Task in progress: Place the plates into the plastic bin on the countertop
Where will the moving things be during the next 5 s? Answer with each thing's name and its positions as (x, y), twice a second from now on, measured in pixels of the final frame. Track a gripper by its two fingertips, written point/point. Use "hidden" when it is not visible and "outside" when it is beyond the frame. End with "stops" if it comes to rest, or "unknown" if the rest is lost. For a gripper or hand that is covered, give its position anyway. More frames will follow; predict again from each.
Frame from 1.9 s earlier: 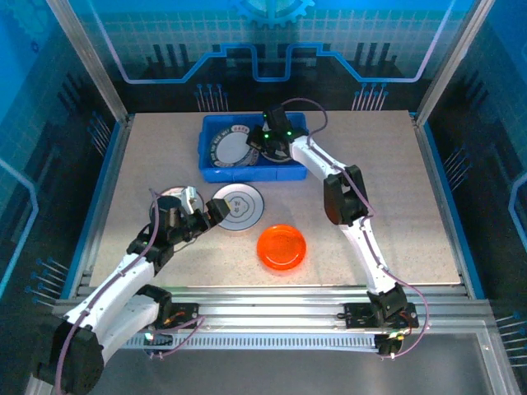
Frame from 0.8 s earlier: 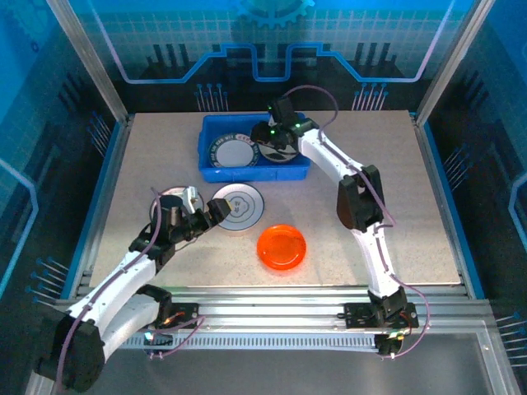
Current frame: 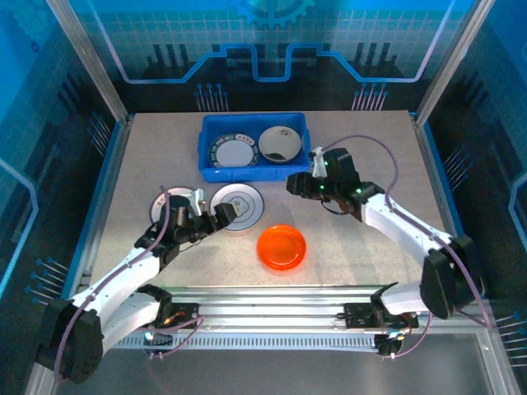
orange plate: (282, 247) (282, 247) (282, 247) (282, 247) (281, 247) (278, 245) (274, 241) (270, 230) (264, 183) (270, 132) (280, 120)
robot's left gripper: (219, 221)/(236, 211) (236, 228)/(257, 222) (239, 242)/(260, 241) (239, 245)/(260, 244) (241, 245)/(261, 244) (243, 246)/(262, 244) (246, 245)/(258, 244) (253, 239)/(253, 239) (237, 190)/(237, 190) (251, 134)/(251, 134) (264, 128)/(264, 127)
robot's right gripper: (286, 183)/(295, 185) (307, 225)/(315, 226) (313, 245)/(322, 247) (307, 246)/(316, 249) (302, 248)/(307, 250) (300, 247)/(300, 247) (294, 242)/(295, 242) (294, 241)/(296, 242) (313, 222)/(321, 226) (321, 235)/(330, 241) (325, 240)/(333, 247)

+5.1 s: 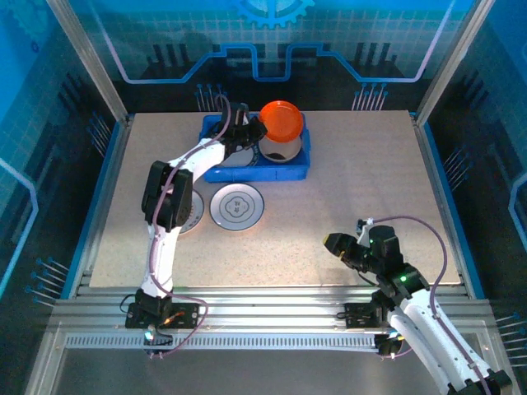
orange plate: (281, 122) (279, 130) (281, 135) (280, 138) stops
robot's left gripper: (264, 131)/(265, 130) (263, 139)/(263, 139) (264, 143)/(264, 143) (259, 145)/(269, 138) (253, 139)/(268, 130) (232, 159)/(249, 151) (228, 226)/(243, 221) (226, 238)/(241, 231) (222, 240)/(237, 233) (219, 242)/(235, 235) (218, 243)/(234, 235)
robot's right gripper: (325, 240)/(333, 247) (324, 240)/(332, 247) (323, 238)/(331, 246) (323, 238)/(331, 246) (323, 235)/(331, 242) (317, 220)/(325, 225) (287, 213)/(294, 216) (275, 217)/(282, 220) (266, 214)/(271, 217) (257, 209)/(263, 212) (259, 210)/(259, 211)

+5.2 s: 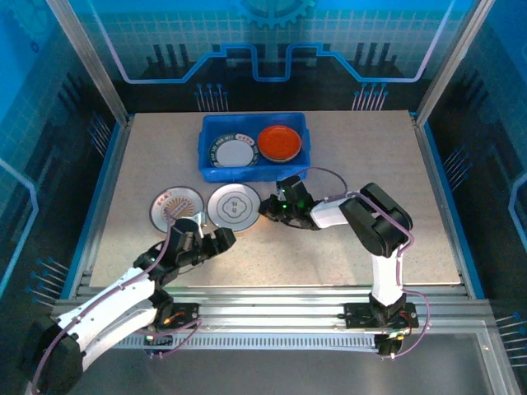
white plate with flower emblem: (234, 207) (241, 216) (248, 225) (254, 231) (254, 226) (262, 197) (262, 139) (249, 136) (242, 141) (234, 146) (236, 150)
robot's left gripper: (218, 244)/(234, 236) (216, 241)/(231, 232) (219, 240)/(234, 232) (232, 225)/(232, 225) (232, 221)/(233, 220) (215, 227)/(233, 217) (211, 237)/(229, 228) stops
robot's right gripper: (259, 211)/(260, 211) (277, 222)/(277, 223) (280, 229)/(281, 229) (280, 233)/(281, 233) (277, 226)/(277, 226) (284, 196)/(285, 197) (286, 137)/(287, 138) (270, 135)/(271, 136) (258, 139)/(259, 139) (250, 145)/(252, 147) (249, 147)/(259, 151)

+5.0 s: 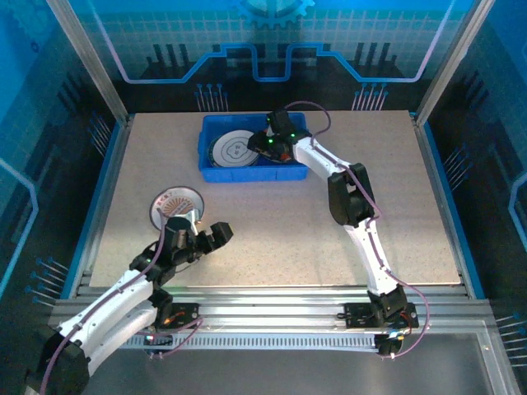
white plate with orange sunburst: (177, 210) (177, 210) (177, 210) (177, 210) (177, 210) (177, 210) (176, 210) (175, 211) (188, 220) (235, 222) (249, 207)
robot's left gripper: (212, 240)/(231, 230) (213, 239)/(232, 229) (210, 233)/(230, 223) (185, 212)/(202, 195) (178, 211)/(189, 191) (179, 211)/(190, 191) (179, 213)/(191, 193) (180, 213)/(191, 193) (184, 211)/(196, 193) (202, 198)/(219, 188) (216, 203)/(228, 195)
robot's right gripper: (249, 147)/(258, 151) (252, 139)/(262, 142) (256, 154)/(266, 156) (226, 182)/(235, 184) (208, 198)/(216, 199) (199, 206)/(207, 208) (200, 210)/(207, 212) (197, 210)/(201, 211) (210, 217)/(211, 217) (261, 222)/(262, 222) (278, 210)/(278, 210)

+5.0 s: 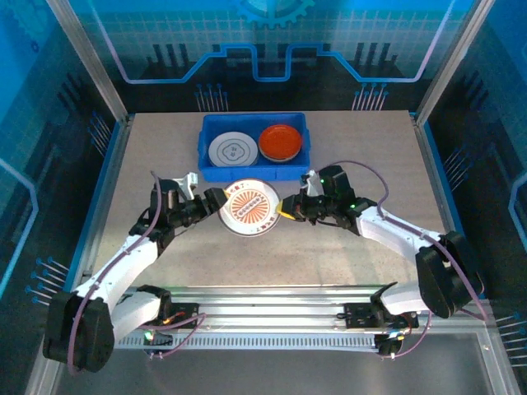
white plate with orange sunburst: (249, 207) (250, 203) (254, 182) (254, 145) (247, 145) (239, 137) (231, 141) (232, 143) (234, 147) stops
robot's left gripper: (217, 203)/(228, 195) (227, 196)/(228, 196) (214, 203)/(230, 193) (212, 206)/(228, 197) (212, 208)/(227, 199) (210, 211)/(226, 202) (209, 213)/(226, 204) (208, 214)/(225, 204) (209, 213)/(225, 203) (209, 211)/(226, 202) (206, 209)/(223, 200)
robot's right gripper: (278, 210)/(278, 210) (270, 202)/(275, 207) (275, 183)/(275, 184) (276, 145)/(277, 145) (265, 144)/(265, 145) (256, 140)/(256, 141) (247, 142)/(248, 143) (241, 141)/(248, 145) (247, 149)/(255, 152) (252, 142)/(261, 145) (258, 151)/(265, 154)

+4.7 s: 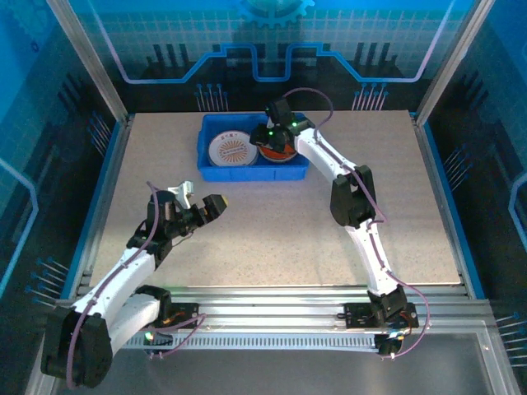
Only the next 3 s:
robot's left gripper: (209, 211)/(226, 201) (203, 199)/(222, 191) (219, 190)/(241, 186) (195, 188)/(224, 190) (163, 202)/(190, 197) (164, 187)/(192, 183) (165, 186)/(192, 182)
robot's right gripper: (253, 142)/(261, 144) (265, 133)/(273, 136) (295, 168)/(320, 167) (317, 201)/(347, 192) (327, 192)/(359, 186) (349, 193)/(377, 193) (345, 184)/(373, 183)

